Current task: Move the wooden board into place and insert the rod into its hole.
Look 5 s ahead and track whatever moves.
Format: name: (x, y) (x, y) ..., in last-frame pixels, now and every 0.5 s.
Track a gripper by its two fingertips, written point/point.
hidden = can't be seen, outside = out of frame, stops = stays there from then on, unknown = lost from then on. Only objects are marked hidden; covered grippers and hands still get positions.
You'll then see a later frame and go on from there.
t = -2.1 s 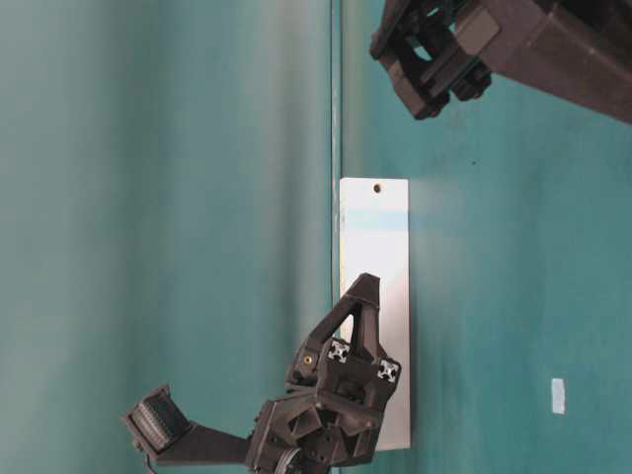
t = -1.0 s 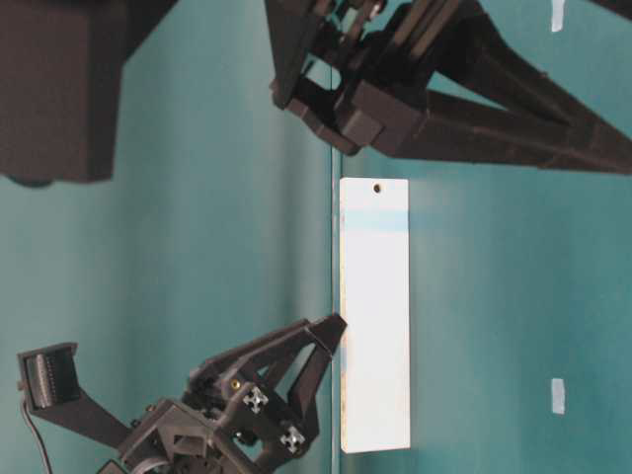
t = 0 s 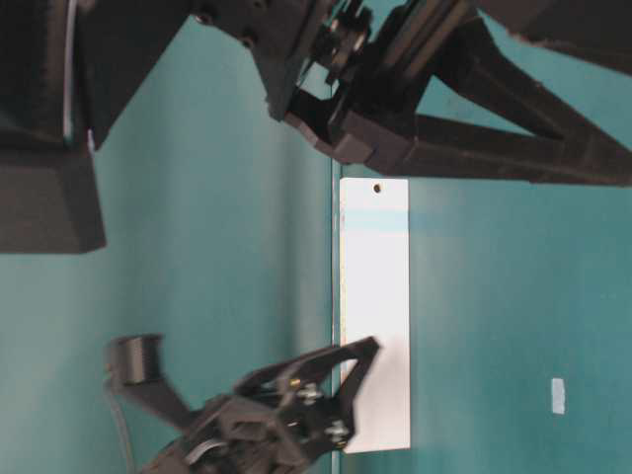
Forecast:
white wooden board: (375, 315) (375, 315) (367, 312) (345, 288) (342, 269) (365, 256) (390, 244) (437, 212) (469, 203) (489, 208) (505, 208)
left gripper: (376, 342)/(341, 349) (413, 318)/(385, 324) (393, 310)/(379, 314) (372, 286)/(359, 290) (372, 264)/(358, 268) (399, 244)/(385, 249) (427, 224)/(411, 231) (476, 208)/(459, 216) (510, 203)/(491, 211) (532, 207)/(510, 215) (541, 206)/(510, 218)

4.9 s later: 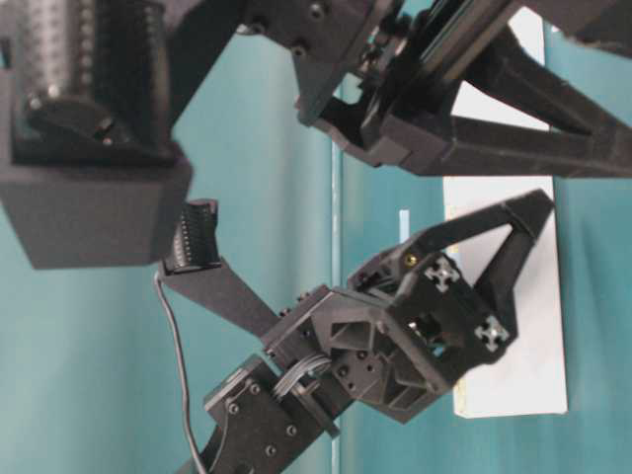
short wooden rod: hidden hidden hidden hidden hidden hidden hidden hidden (531, 284) (393, 228) (310, 166)
left gripper: (548, 196)/(521, 208) (514, 246)/(465, 254) (448, 310)/(409, 309) (456, 379)/(417, 365) outside outside outside (466, 453)/(426, 431) (463, 453)/(423, 431) (446, 433)/(409, 413) (431, 375)/(395, 362)
right gripper: (630, 165)/(630, 96) (630, 208)/(630, 150) (630, 291)/(630, 286) outside outside outside outside outside (523, 316)/(535, 336) (381, 257)/(378, 270) (296, 191)/(289, 199)

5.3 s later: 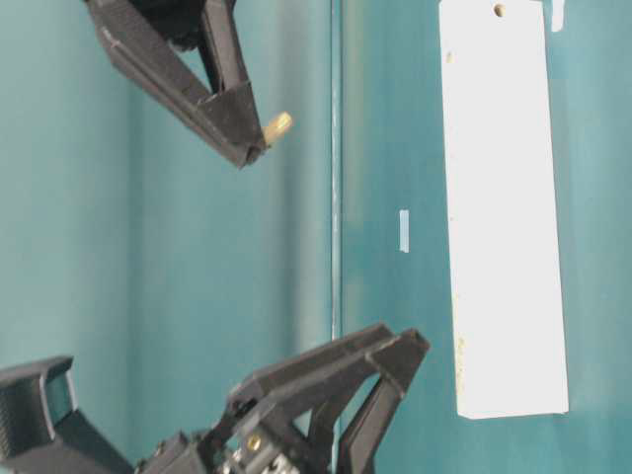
short wooden rod: (273, 131) (247, 107) (256, 59) (333, 51) (396, 68) (418, 74) (427, 73) (433, 72) (438, 67) (442, 64) (444, 62)
left gripper: (424, 337)/(387, 328) (470, 296)/(428, 294) (512, 296)/(466, 295) (531, 297)/(484, 298) (540, 299)/(497, 302) (545, 301)/(510, 305) (544, 301)/(515, 306) stops
right gripper: (258, 153)/(250, 159) (229, 127)/(221, 130) (238, 76)/(230, 78) (316, 66)/(309, 68) (380, 84)/(372, 86) (403, 91)/(395, 94) (412, 92)/(404, 94) (420, 91)/(412, 95) (423, 86)/(415, 89) (429, 73)/(423, 76) (437, 65)/(432, 67)

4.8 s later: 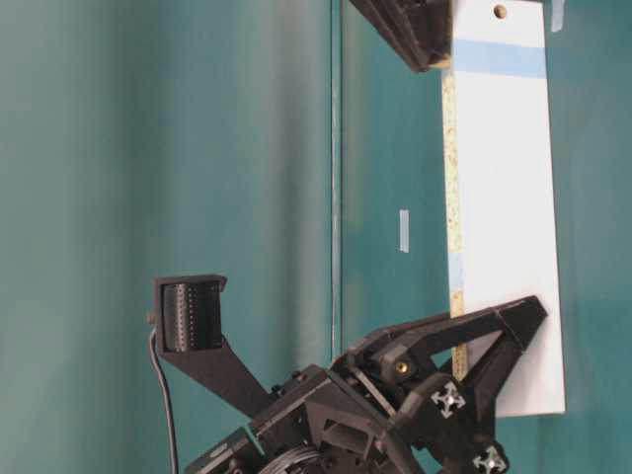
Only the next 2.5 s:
left gripper: (542, 303)/(519, 308) (542, 303)/(519, 308) (542, 306)/(519, 311) (550, 310)/(513, 313) (559, 314)/(506, 316) (567, 318)/(500, 318)

